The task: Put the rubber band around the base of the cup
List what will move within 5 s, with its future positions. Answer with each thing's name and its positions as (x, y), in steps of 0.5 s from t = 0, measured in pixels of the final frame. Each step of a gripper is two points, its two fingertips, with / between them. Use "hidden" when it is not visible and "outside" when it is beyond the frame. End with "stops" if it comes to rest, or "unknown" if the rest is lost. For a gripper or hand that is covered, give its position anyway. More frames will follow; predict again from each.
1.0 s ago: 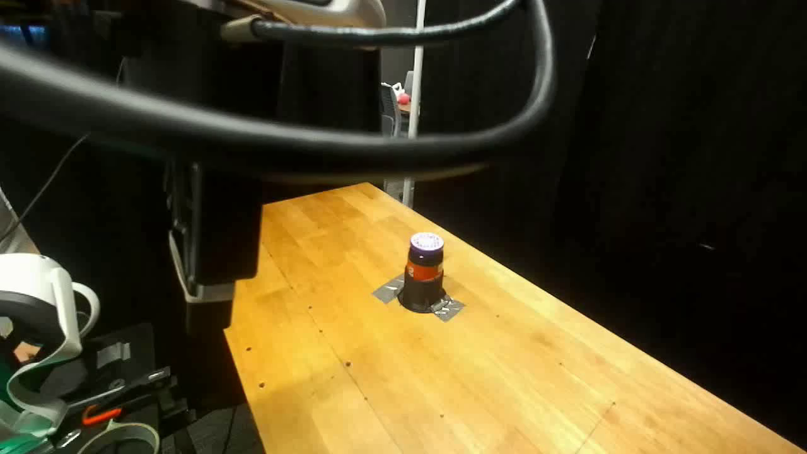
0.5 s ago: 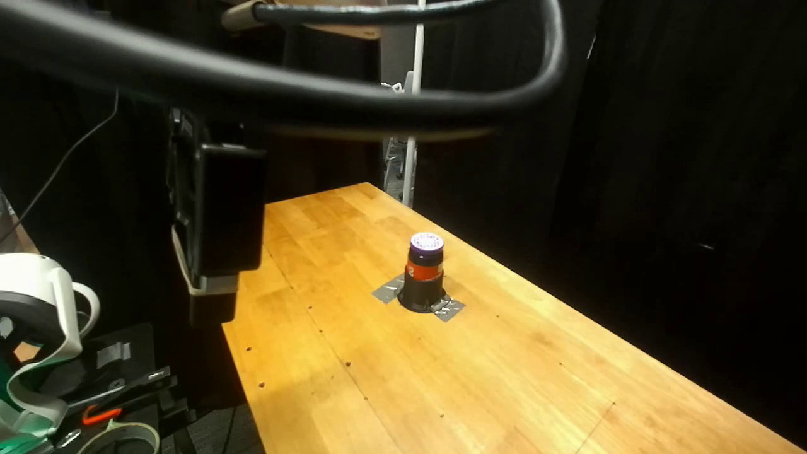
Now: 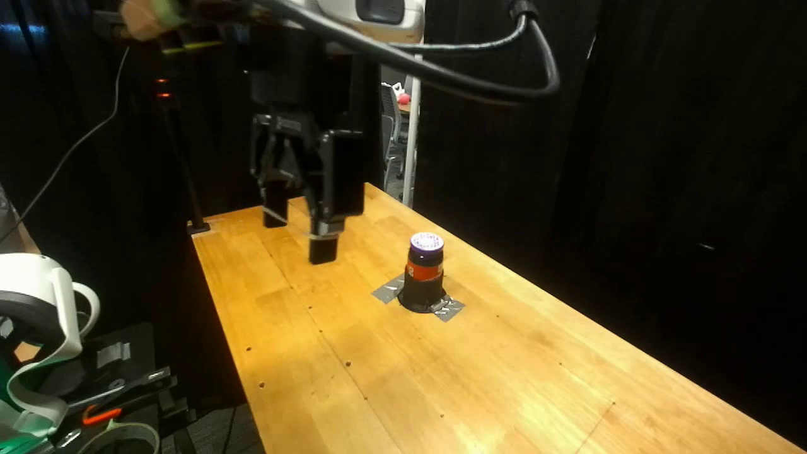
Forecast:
rubber band: (300, 223) (383, 210) (419, 204) (433, 210) (440, 226) (441, 236) (437, 246) (429, 254) (429, 252) (427, 249) (421, 255)
gripper: (317, 265)/(273, 231) (406, 232)/(363, 212) (440, 222)/(402, 204) (452, 228)/(416, 212) (460, 240)/(425, 223) (461, 250)/(426, 233) (456, 260)/(421, 242) (443, 271)/(407, 252) (448, 267)/(412, 248) (447, 266)/(410, 245) (437, 274)/(400, 251)

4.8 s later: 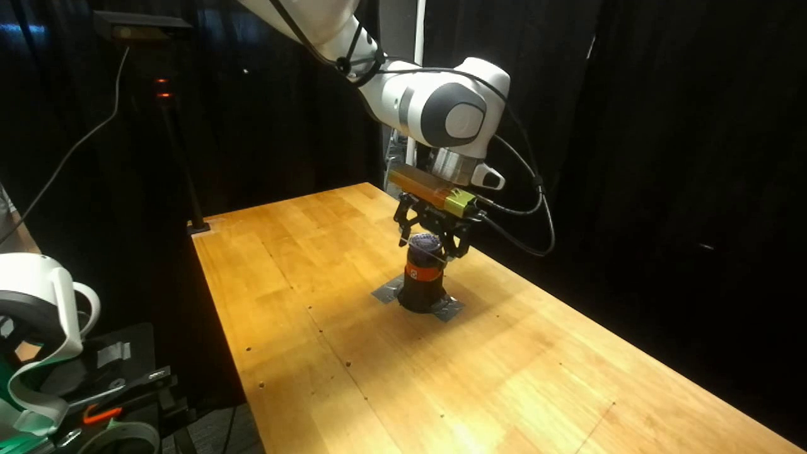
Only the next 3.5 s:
rubber band: (424, 251) (417, 260) (417, 260) (426, 259) (426, 260) (417, 270) (417, 290) (412, 292)
gripper: (441, 269)/(405, 247) (432, 280)/(396, 257) (430, 276)/(395, 255) (440, 276)/(407, 256) (444, 274)/(411, 256) (430, 290)/(396, 267) (424, 308)/(402, 293) (414, 305)/(412, 303)

